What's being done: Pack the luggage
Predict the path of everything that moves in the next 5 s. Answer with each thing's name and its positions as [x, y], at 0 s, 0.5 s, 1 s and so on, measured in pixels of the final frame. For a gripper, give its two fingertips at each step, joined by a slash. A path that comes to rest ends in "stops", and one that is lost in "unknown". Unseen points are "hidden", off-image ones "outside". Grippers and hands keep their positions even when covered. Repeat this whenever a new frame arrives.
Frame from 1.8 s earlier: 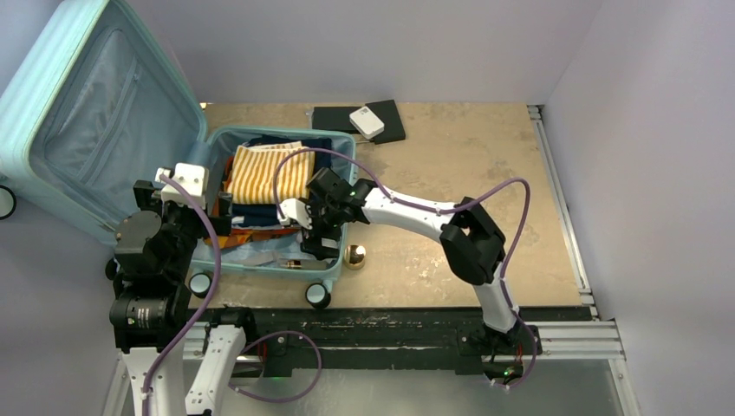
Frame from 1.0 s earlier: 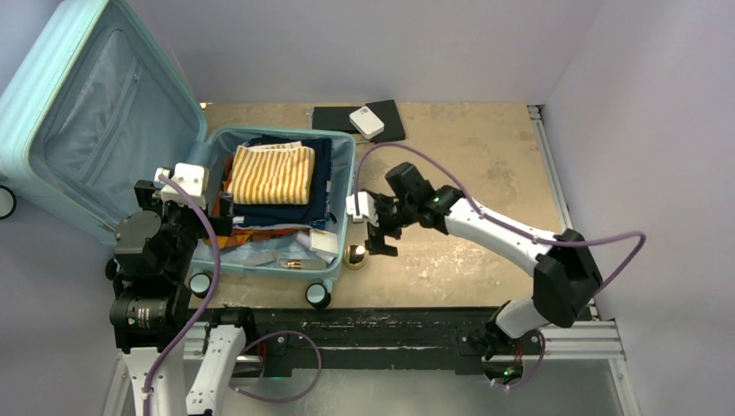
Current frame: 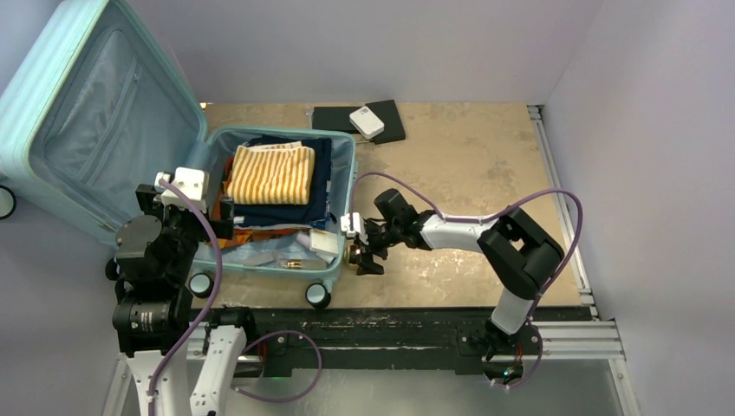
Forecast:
round gold jar: [355, 255] [342, 238] [329, 220] [320, 209] hidden [330, 231] stops
robot's left gripper: [178, 190]/[228, 198] [180, 192]/[229, 200] [181, 192]/[231, 200] [182, 191]/[231, 200] [182, 192]/[232, 200] [182, 190]/[231, 198] [128, 147]/[186, 154] [30, 75]/[107, 85] [35, 47]/[99, 74] [55, 45]/[113, 76] [31, 66]/[90, 92]
robot's right gripper: [356, 273]/[354, 246] [356, 263]/[353, 246] [360, 236]/[358, 216] [319, 242]/[317, 224] [319, 254]/[315, 225] [320, 239]/[314, 203] [344, 215]/[346, 180] [356, 207]/[359, 172] [355, 221]/[355, 188] stops

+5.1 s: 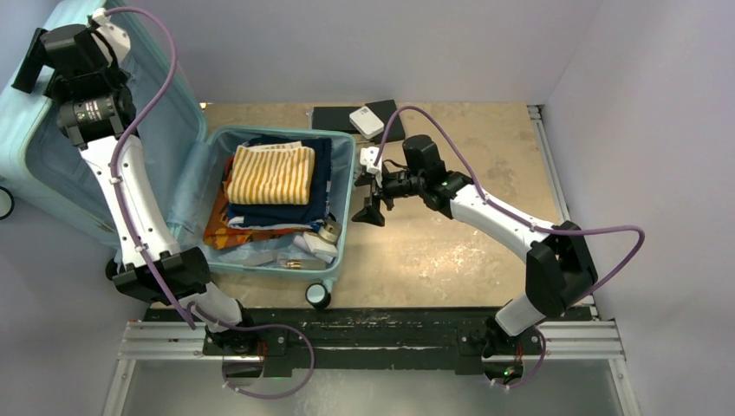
light blue suitcase: [175, 159] [175, 159] [177, 159] [186, 159] [197, 159] [205, 159] [225, 167] [248, 176] [259, 183] stops
robot's left gripper: [20, 78]/[77, 101] [30, 83]/[53, 91] [48, 82]/[67, 89] [100, 72]/[116, 79] [129, 70]/[144, 77] [152, 72]/[166, 78] [181, 70]/[203, 80] [237, 85]/[274, 105] [193, 98]/[240, 111] [123, 138]/[171, 137] [110, 154]/[156, 150]
robot's right gripper: [352, 218]/[355, 185] [352, 213]/[356, 181] [352, 194]/[361, 161] [339, 179]/[348, 150] [330, 181]/[337, 155] [313, 194]/[318, 170] [304, 187]/[310, 166] [301, 182]/[303, 176] [322, 179]/[325, 170] [330, 196]/[335, 189] [334, 190]/[338, 186]

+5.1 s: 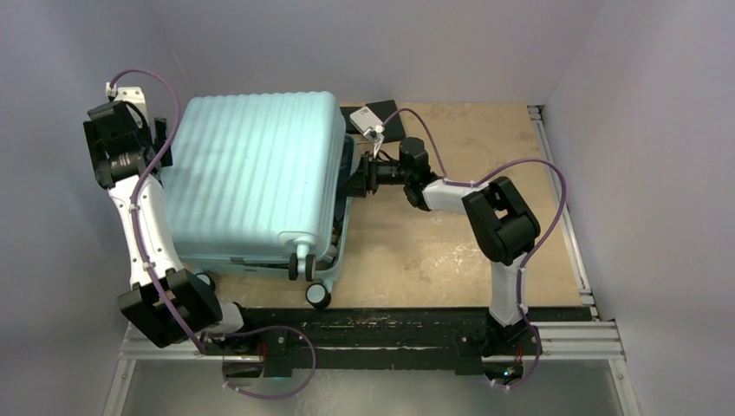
light blue suitcase: [258, 188] [258, 188] [258, 188] [259, 187] [260, 186] [261, 183] [264, 182] [267, 182] [270, 182] [274, 181] [277, 181]
robot's left gripper: [109, 158]/[155, 154] [138, 156]/[162, 156] [137, 156]/[156, 155] [147, 159]/[160, 160] [156, 158]/[170, 159] [164, 160]/[178, 161] [164, 179]/[186, 178] [144, 183]/[176, 179] [145, 190]/[176, 184] [152, 204]/[182, 196] [157, 203]/[186, 197]
robot's right gripper: [334, 192]/[338, 187] [334, 191]/[338, 187] [334, 191]/[338, 187] [334, 193]/[337, 188] [335, 193]/[337, 189] [344, 180]/[348, 178] [353, 186]/[362, 178] [350, 187]/[358, 174] [353, 186]/[358, 180] [360, 187]/[360, 187] [349, 212]/[349, 212]

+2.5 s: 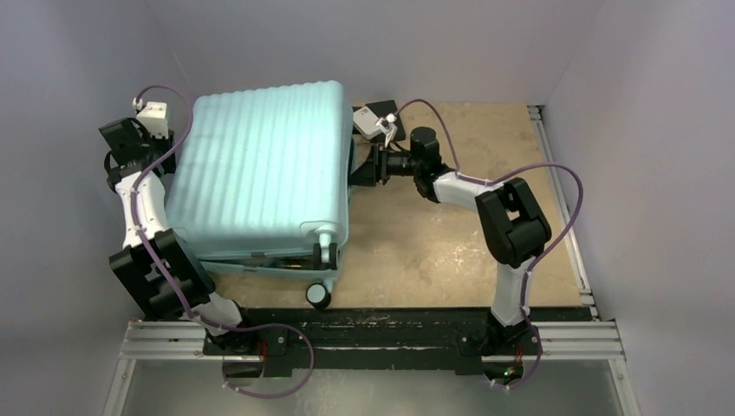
light blue suitcase: [261, 183] [264, 182] [267, 182] [270, 182] [274, 181] [277, 181] [280, 181] [283, 181] [287, 180] [290, 180] [293, 180]
robot's left gripper: [164, 161]/[178, 162] [164, 179]/[186, 178] [144, 183]/[176, 179] [145, 191]/[176, 184] [152, 204]/[182, 196] [157, 203]/[186, 197] [158, 202]/[188, 196] [170, 202]/[197, 201] [195, 218]/[217, 226] [182, 212]/[205, 221] [148, 201]/[177, 208]
robot's right gripper: [344, 180]/[349, 177] [353, 186]/[362, 178] [350, 187]/[358, 174] [353, 186]/[358, 180] [360, 187]/[360, 187] [349, 212]/[349, 212] [345, 225]/[345, 225] [364, 200]/[365, 198] [383, 176]/[384, 174] [391, 173]/[394, 169] [398, 174]/[400, 170]

